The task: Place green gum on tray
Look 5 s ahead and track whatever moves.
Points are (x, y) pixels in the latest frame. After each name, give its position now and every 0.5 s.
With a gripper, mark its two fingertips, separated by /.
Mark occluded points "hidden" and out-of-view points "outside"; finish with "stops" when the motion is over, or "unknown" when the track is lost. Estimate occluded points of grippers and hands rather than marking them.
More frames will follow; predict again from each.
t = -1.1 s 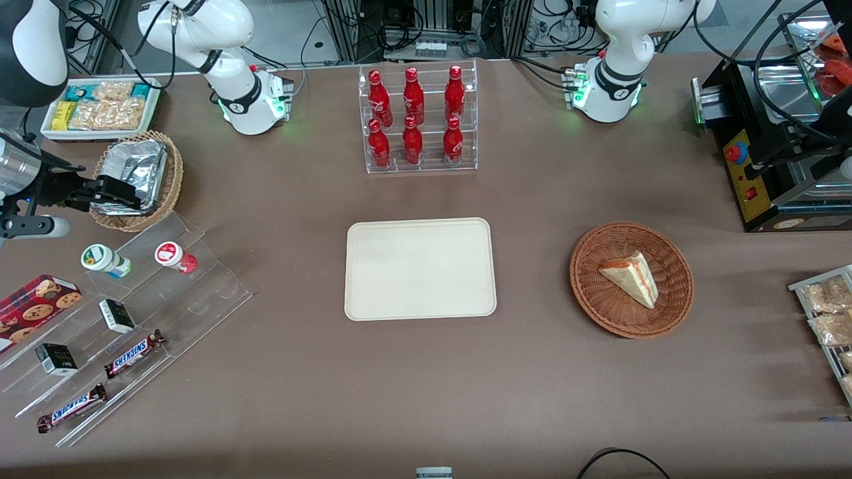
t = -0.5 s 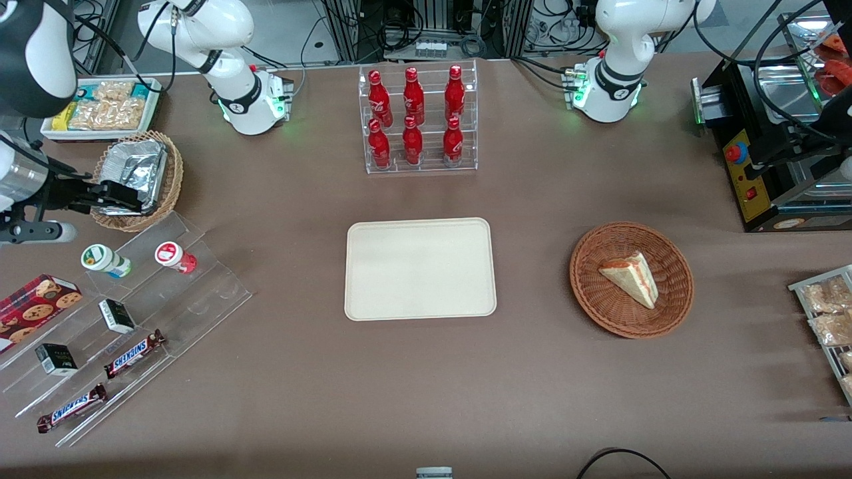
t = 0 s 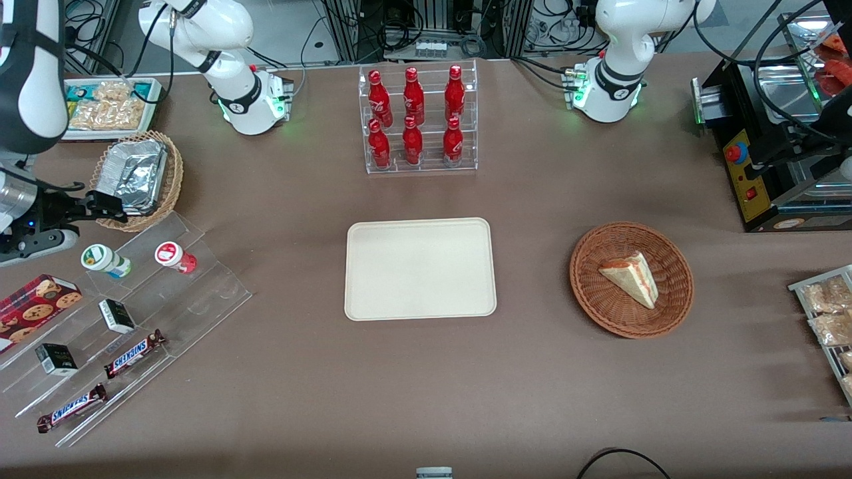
green-lidded white gum bottle: (105, 261) (105, 261) (105, 261) (105, 261) (106, 260) (127, 259) (162, 259) (252, 258) (321, 267) (360, 270) (396, 271)
gripper: (80, 233)/(124, 220) (56, 253)/(96, 227) (65, 261)/(103, 236) (77, 265)/(115, 241) (94, 262)/(117, 247) (88, 261)/(111, 246) (148, 259)/(173, 249) (240, 253)/(264, 249) (310, 259)/(334, 260) (363, 267)/(385, 271) (389, 264)/(410, 269)

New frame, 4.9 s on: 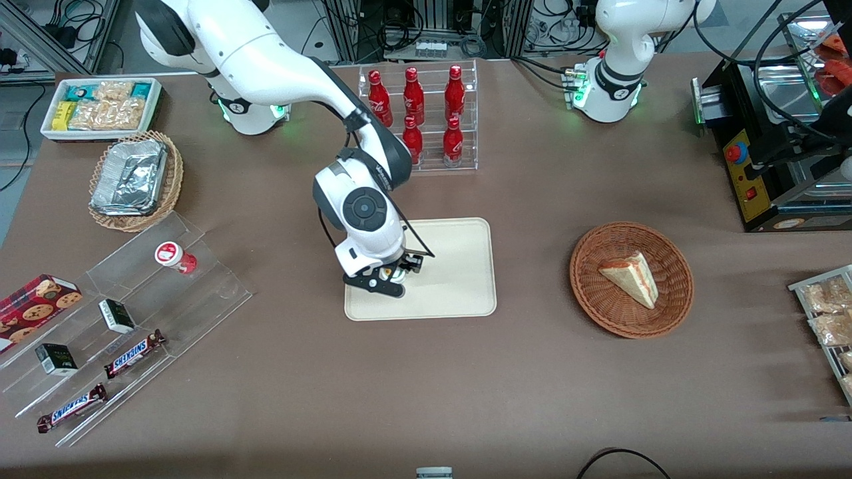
green-lidded white gum bottle: (394, 271) (404, 269) (415, 266) stops
gripper: (387, 264)/(408, 270) (402, 259)/(422, 265) (416, 257)/(436, 261) (413, 259)/(433, 263) (408, 260)/(431, 264) (402, 258)/(436, 265) (393, 253)/(429, 258) (380, 229)/(419, 233) (347, 230)/(388, 233) (257, 256)/(300, 259) (163, 263)/(204, 269)

